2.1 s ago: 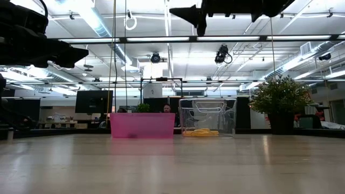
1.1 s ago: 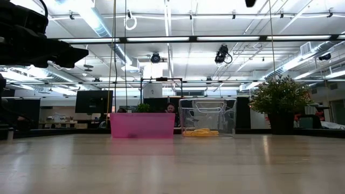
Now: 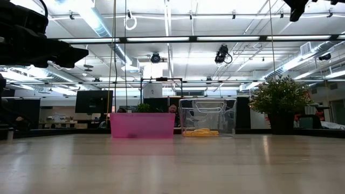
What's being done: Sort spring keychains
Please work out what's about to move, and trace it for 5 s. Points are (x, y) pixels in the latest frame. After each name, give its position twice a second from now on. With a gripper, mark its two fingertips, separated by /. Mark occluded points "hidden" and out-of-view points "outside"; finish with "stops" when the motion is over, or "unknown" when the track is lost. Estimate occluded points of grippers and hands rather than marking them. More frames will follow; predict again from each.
robot's right gripper: outside outside outside outside outside outside outside outside/(277, 11) (283, 28)/(270, 34) (278, 51)/(267, 54) (278, 51)/(267, 54)

